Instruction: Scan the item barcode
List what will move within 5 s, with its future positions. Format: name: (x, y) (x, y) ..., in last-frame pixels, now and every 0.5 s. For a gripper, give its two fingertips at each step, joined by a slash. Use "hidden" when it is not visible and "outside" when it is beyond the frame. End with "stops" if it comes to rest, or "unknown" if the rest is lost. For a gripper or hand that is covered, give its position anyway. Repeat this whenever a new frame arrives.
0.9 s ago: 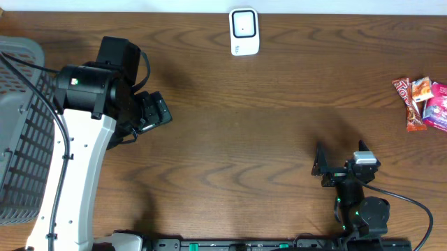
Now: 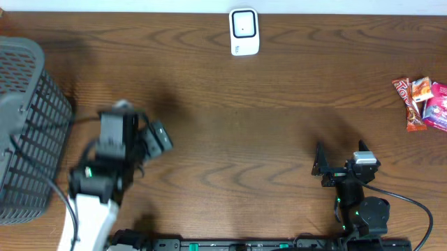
robot's left gripper: (131, 145)/(165, 131) (135, 140)/(168, 139) (124, 138)/(157, 137) (116, 140)/(152, 140) (112, 142)/(149, 142) (114, 142)/(151, 143) (116, 141)/(154, 143) (116, 141)/(153, 143) (110, 143)/(148, 142) stops

